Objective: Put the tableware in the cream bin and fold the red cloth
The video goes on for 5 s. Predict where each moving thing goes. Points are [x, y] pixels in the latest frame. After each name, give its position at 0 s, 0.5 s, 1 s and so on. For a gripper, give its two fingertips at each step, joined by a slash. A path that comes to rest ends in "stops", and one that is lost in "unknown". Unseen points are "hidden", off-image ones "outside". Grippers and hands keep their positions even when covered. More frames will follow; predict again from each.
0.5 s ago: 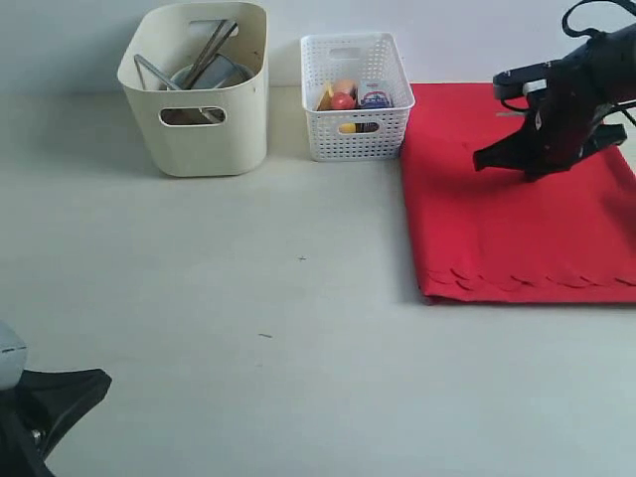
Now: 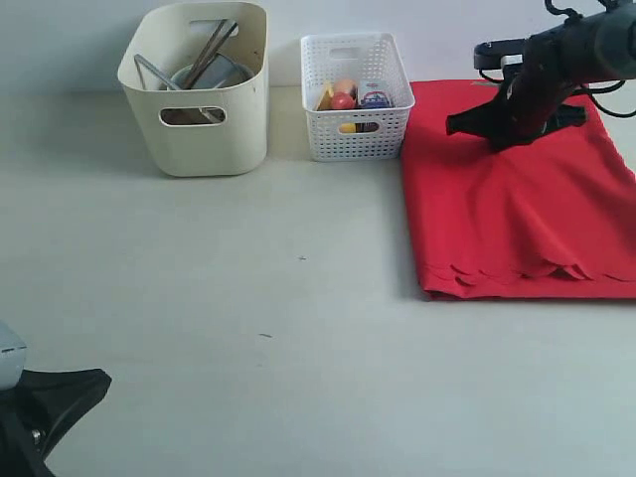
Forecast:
red cloth: [525, 188] [522, 183] [520, 179] stops
robot's left gripper: [186, 328]/[187, 329] [186, 328]/[187, 329] [186, 328]/[187, 329] [190, 325]/[191, 326] [185, 329]/[186, 330] [185, 329]/[186, 330] [185, 329]/[186, 330] [185, 329]/[186, 330] [186, 323]/[187, 324] [155, 287]/[156, 288] [5, 170]/[6, 170]
robot's right gripper: [494, 146]/[494, 146] [512, 165]/[512, 165] [489, 163]/[489, 163] [514, 129]/[514, 129] [538, 129]/[538, 129] [594, 106]/[594, 106] outside outside stops

